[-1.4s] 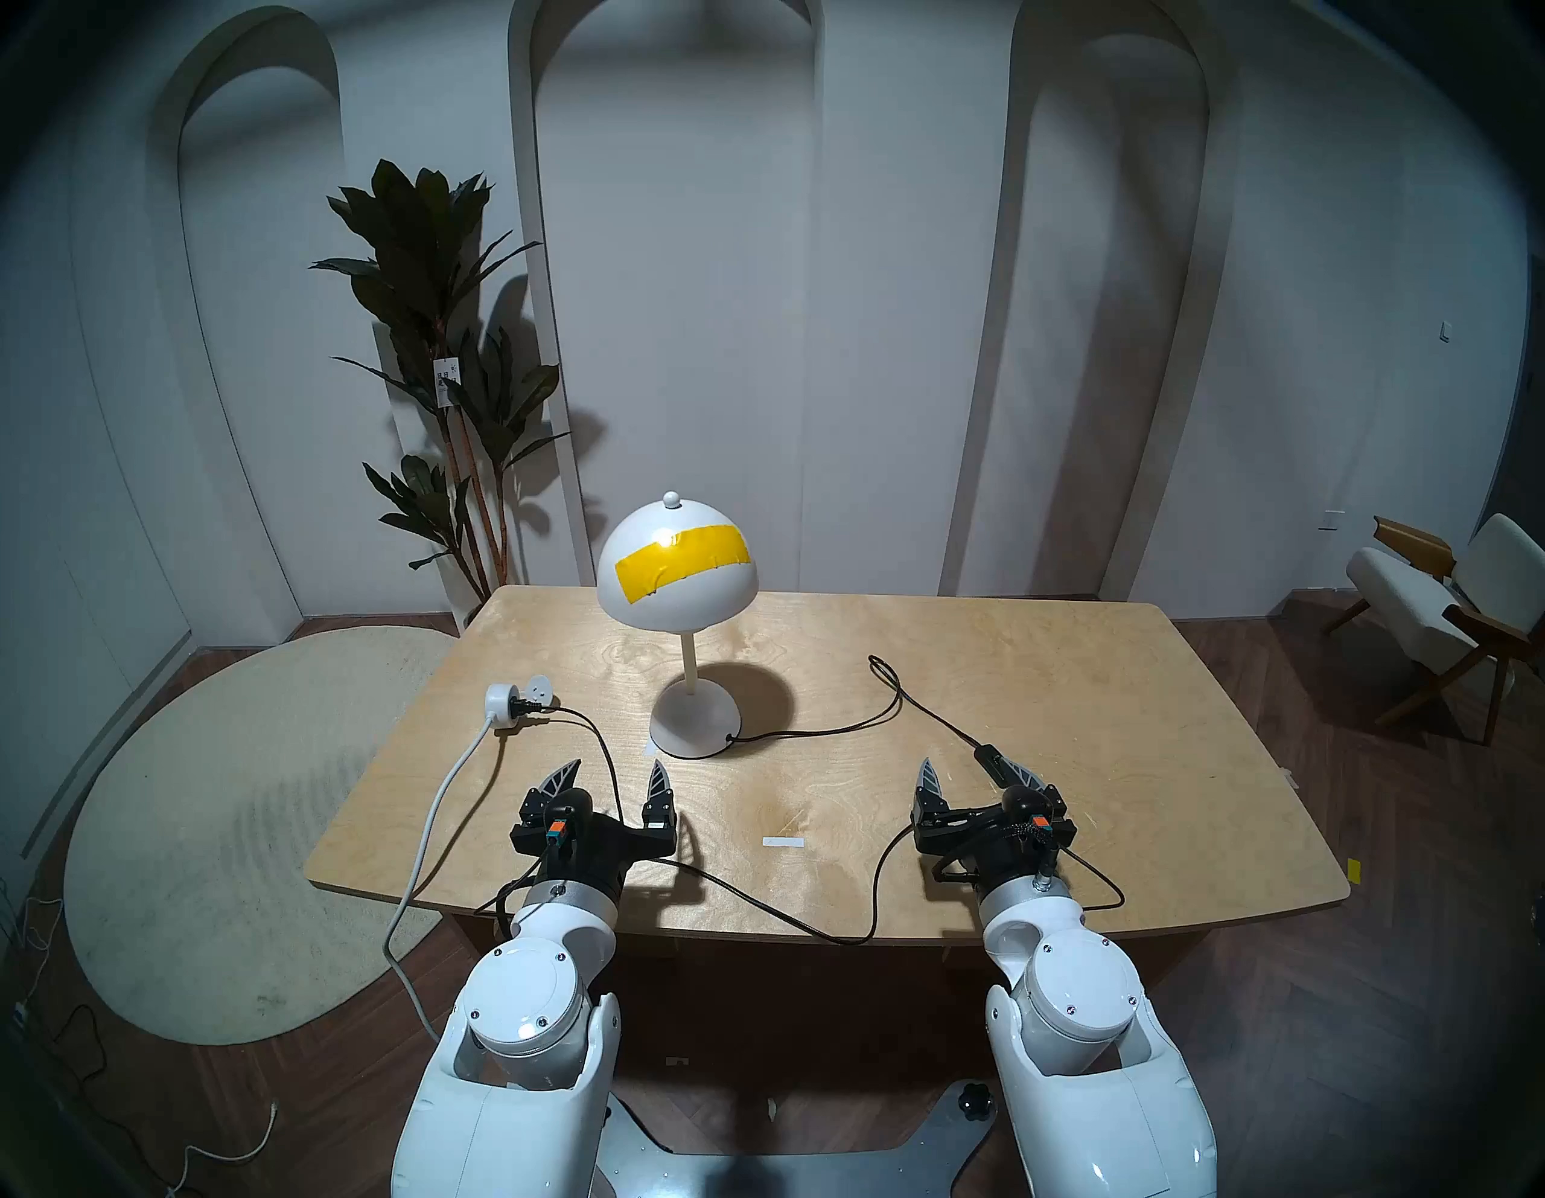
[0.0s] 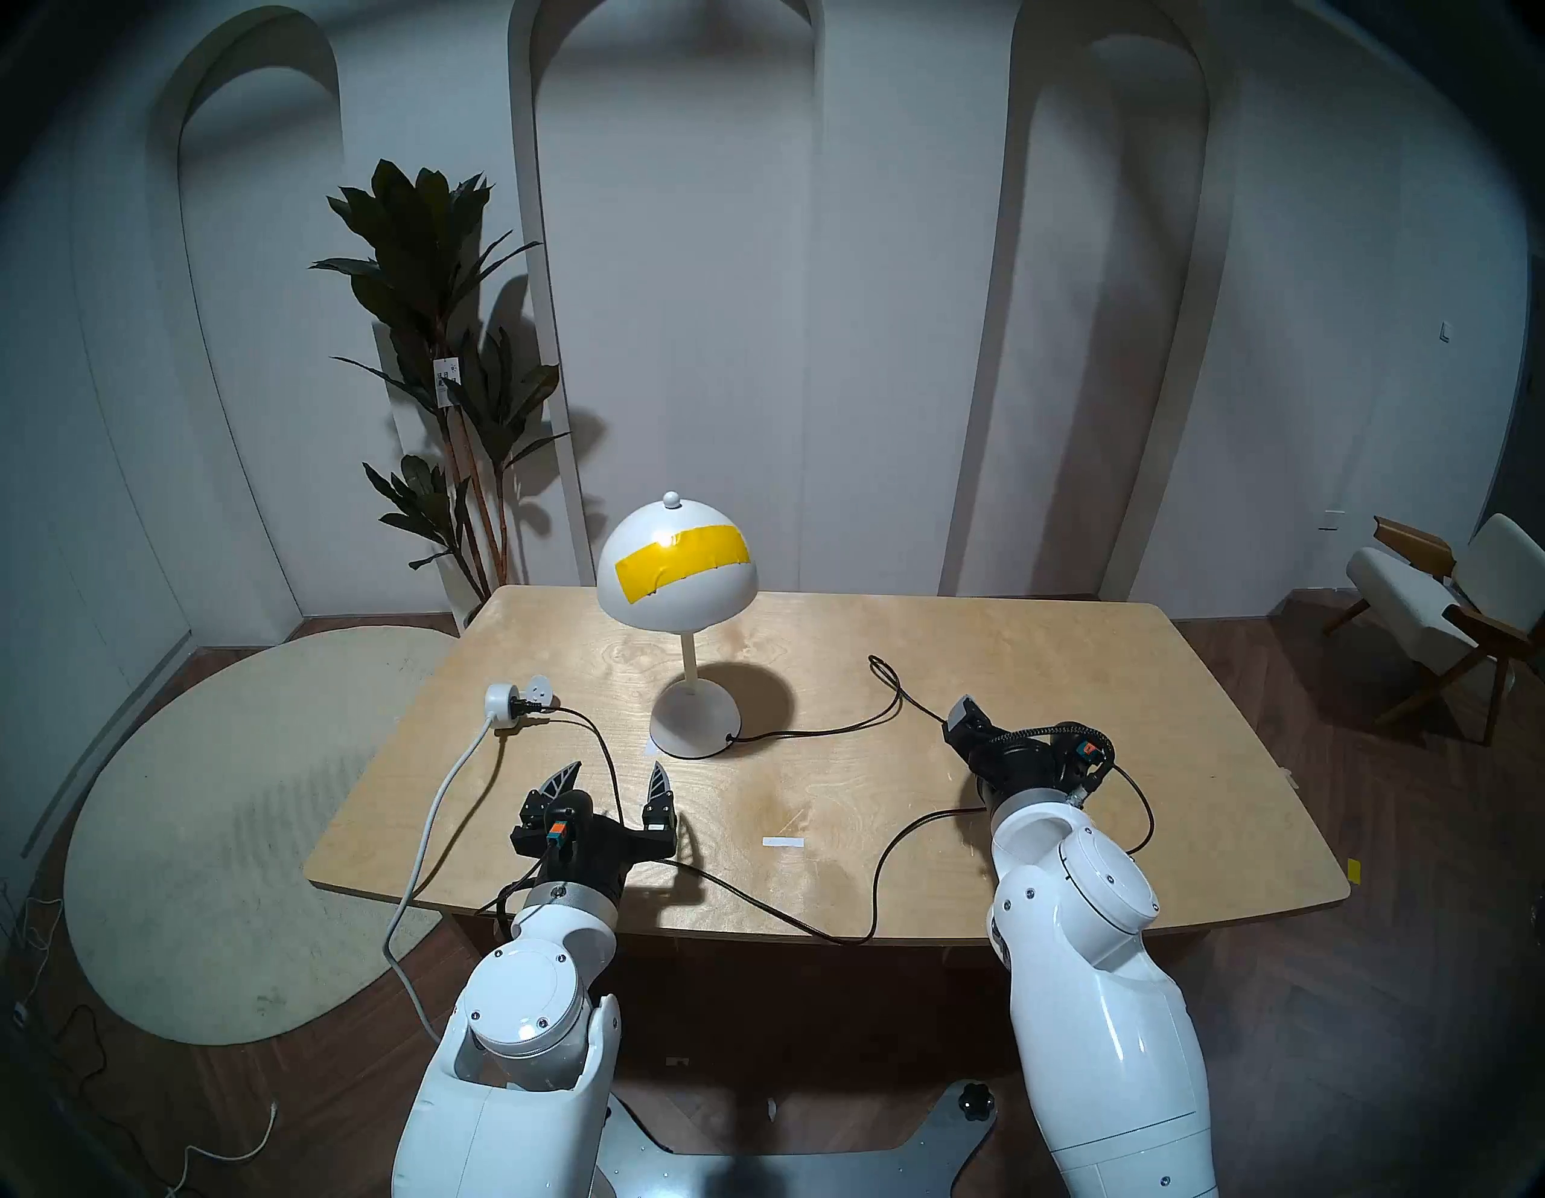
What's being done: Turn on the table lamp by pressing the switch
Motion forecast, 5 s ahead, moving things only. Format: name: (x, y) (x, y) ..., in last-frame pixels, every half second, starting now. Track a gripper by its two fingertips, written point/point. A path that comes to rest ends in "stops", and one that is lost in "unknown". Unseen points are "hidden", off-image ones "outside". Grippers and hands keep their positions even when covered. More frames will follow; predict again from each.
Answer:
robot's right gripper: (1012, 733)/(958, 696) (1028, 738)/(982, 687) (1026, 714)/(988, 658) (1009, 723)/(975, 662) (1022, 741)/(990, 678) (1019, 731)/(989, 669) (1017, 728)/(986, 665) (1016, 727)/(986, 665) (1016, 727)/(985, 664) (992, 752)/(972, 683) (1014, 735)/(1003, 663)

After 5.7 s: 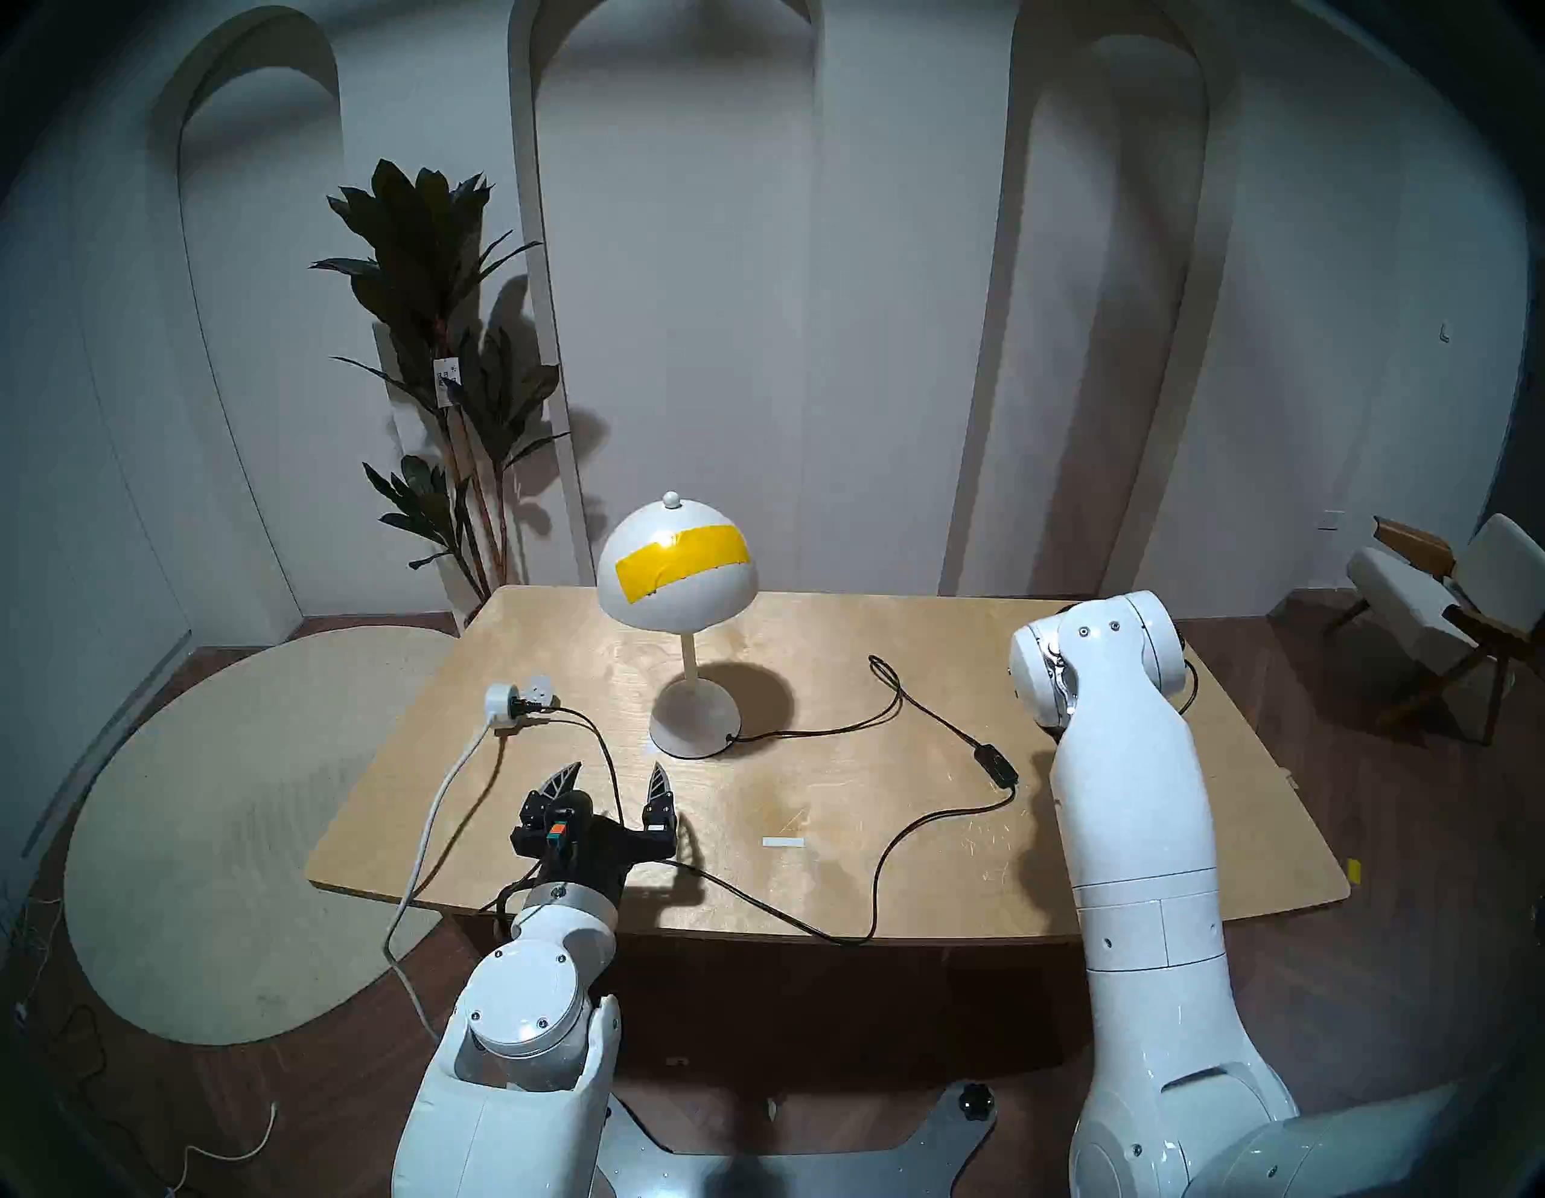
robot's right gripper: (1064, 744)/(1041, 675) (1043, 738)/(1022, 671) (1026, 744)/(1006, 678) (1010, 747)/(989, 683) (1004, 750)/(983, 686) (1000, 746)/(981, 683) (1008, 746)/(989, 683) (990, 756)/(970, 696) (987, 745)/(967, 685) (984, 751)/(965, 692) (978, 737)/(959, 679)

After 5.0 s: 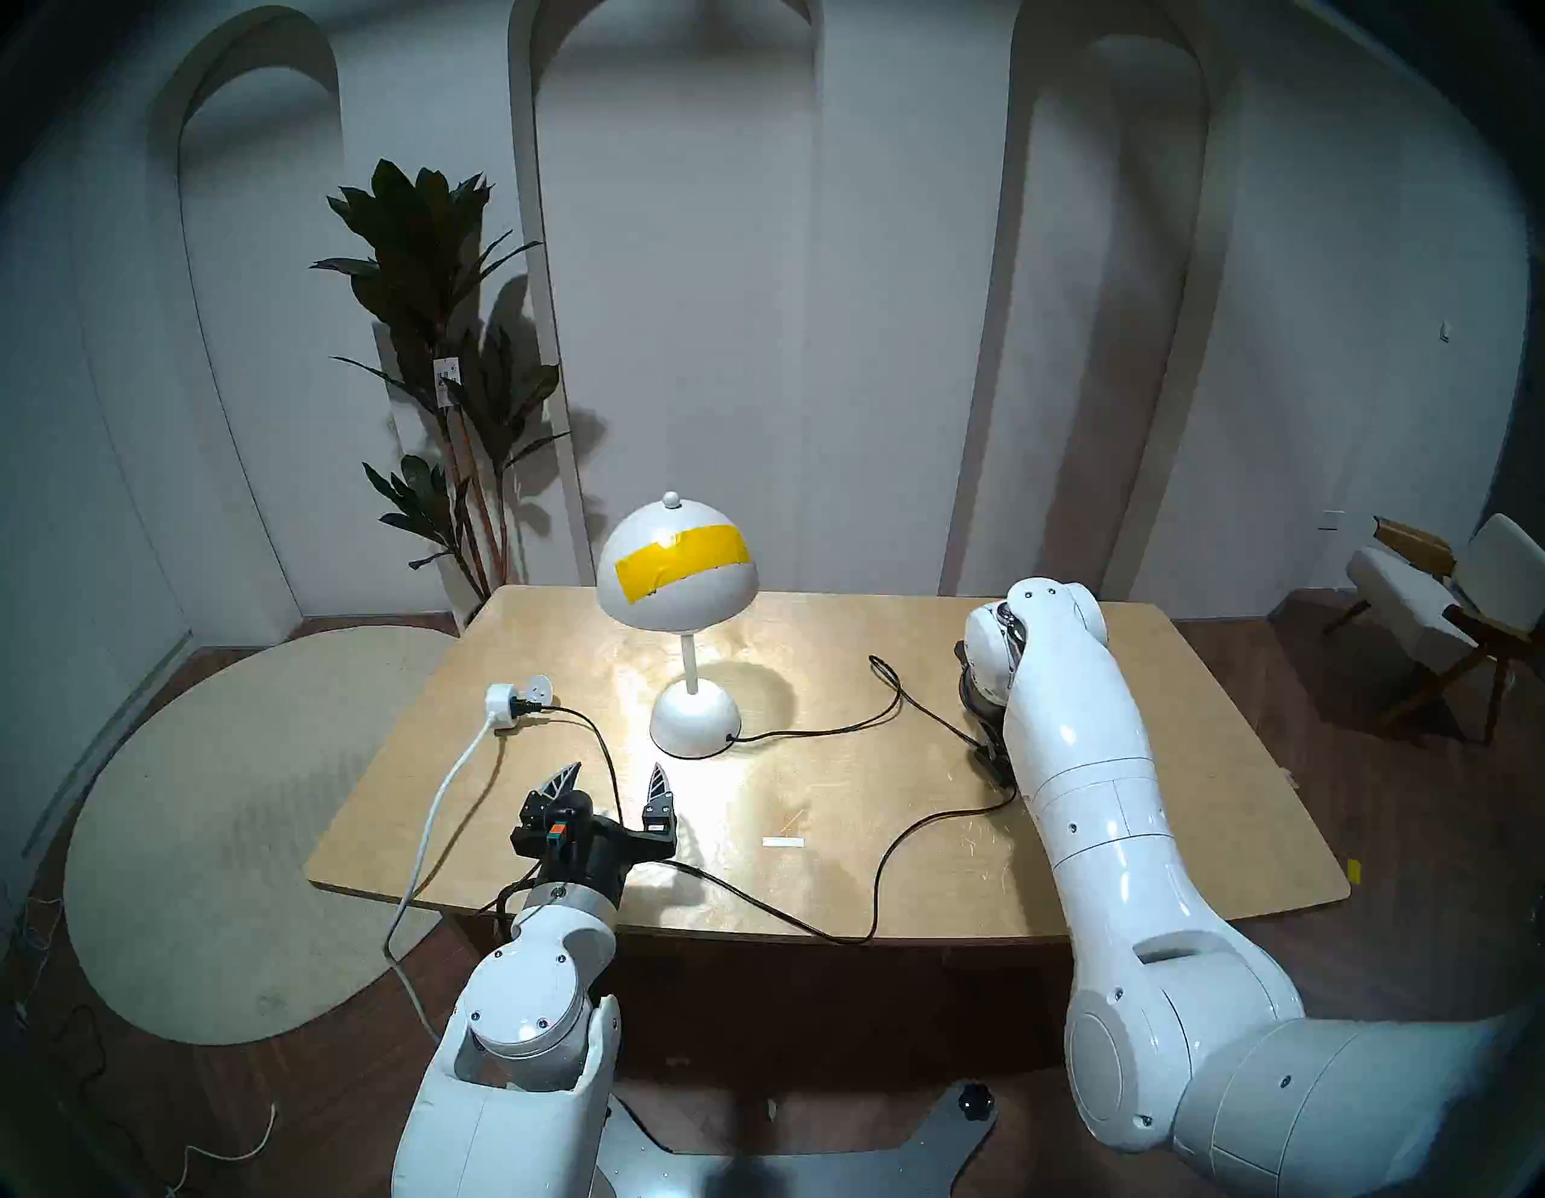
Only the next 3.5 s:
robot's right gripper: (978, 737)/(959, 679) (1042, 671)/(1009, 614) (1176, 662)/(1125, 615) (1207, 611)/(1147, 577) (1193, 602)/(1131, 580) (1167, 583)/(1107, 570) (1177, 540)/(1120, 525) (1174, 535)/(1118, 520)

